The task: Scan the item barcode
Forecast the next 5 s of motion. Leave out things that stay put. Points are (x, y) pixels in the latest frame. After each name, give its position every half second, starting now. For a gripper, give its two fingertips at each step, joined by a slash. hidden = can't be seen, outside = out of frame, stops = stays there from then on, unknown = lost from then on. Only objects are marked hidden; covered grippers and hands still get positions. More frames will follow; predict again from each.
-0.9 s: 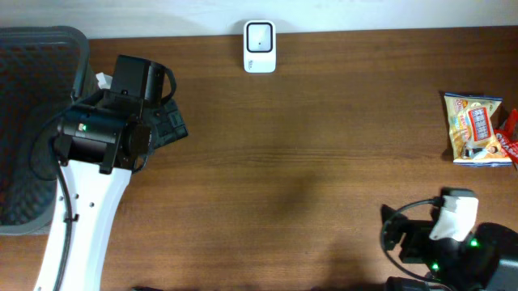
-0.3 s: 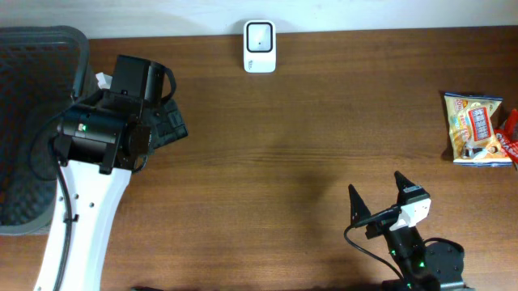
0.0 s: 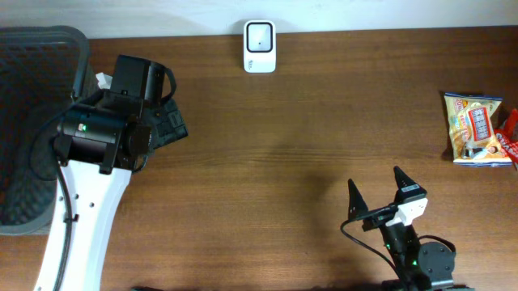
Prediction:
robot's left gripper: (119, 139)/(167, 119) (119, 139)/(167, 119) (119, 139)/(167, 119) (119, 139)/(167, 119) (119, 141)/(167, 121) (128, 162)/(176, 143) (156, 151)/(202, 163) (134, 173)/(181, 180) (122, 176)/(170, 178) (123, 185)/(168, 182) (123, 186)/(167, 181)

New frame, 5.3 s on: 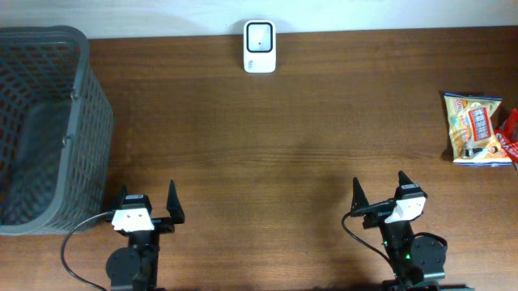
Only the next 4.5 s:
robot's right gripper: (357, 179)/(398, 173) (357, 179)/(398, 173) (357, 179)/(398, 173) (357, 179)/(398, 173) (357, 179)/(398, 173) (357, 179)/(398, 173) (358, 179)/(399, 173) (369, 176)/(412, 174) stops

